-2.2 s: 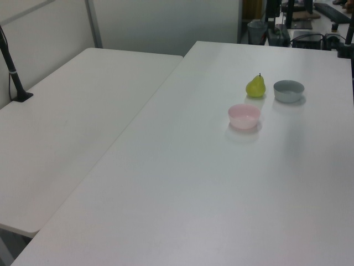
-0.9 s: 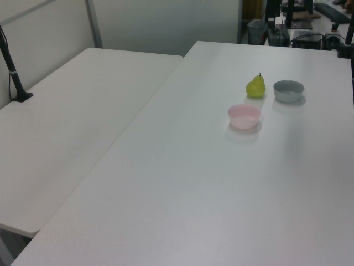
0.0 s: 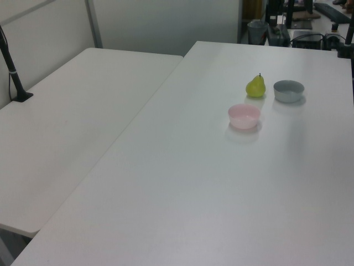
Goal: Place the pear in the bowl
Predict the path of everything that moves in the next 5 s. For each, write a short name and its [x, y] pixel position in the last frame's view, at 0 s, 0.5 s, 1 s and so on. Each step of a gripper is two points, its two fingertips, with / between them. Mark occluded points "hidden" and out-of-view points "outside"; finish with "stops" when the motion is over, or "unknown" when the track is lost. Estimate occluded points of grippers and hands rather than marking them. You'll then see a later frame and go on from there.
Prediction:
yellow-green pear: [256, 87] [256, 87] [256, 87] [256, 87] [256, 87] [256, 87] [256, 87] [255, 88] [257, 76] [260, 59] [249, 64]
gripper: [279, 16]/[273, 26] [284, 14]/[279, 24] [285, 21]/[280, 30] [278, 46]/[272, 55] [268, 65]/[263, 75] [261, 78]/[256, 88] [257, 84]/[252, 94] [256, 86]/[252, 94] [257, 83]/[252, 91] [261, 58]/[256, 66] [249, 61]/[246, 70]

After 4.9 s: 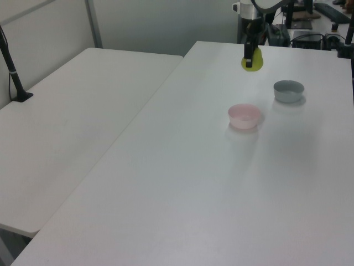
yellow-green pear: [252, 60] [240, 77] [242, 87] [245, 98] [244, 105] [243, 108] [243, 108] [247, 111] stops
gripper: [253, 59]/[249, 67] [240, 75]/[237, 85] [242, 85]/[239, 95] [246, 95]/[243, 106] [244, 103]/[240, 114] [243, 105]/[240, 116] [243, 105]/[240, 116] [243, 103]/[239, 116] [240, 96]/[235, 109] [244, 61]/[238, 75] [262, 34]/[257, 46]

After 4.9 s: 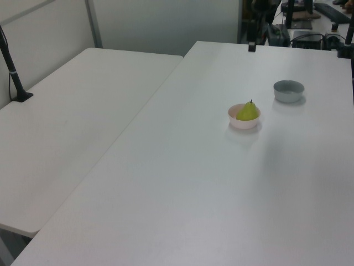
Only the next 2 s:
gripper: [257, 39]/[252, 52] [273, 28]/[266, 38] stops

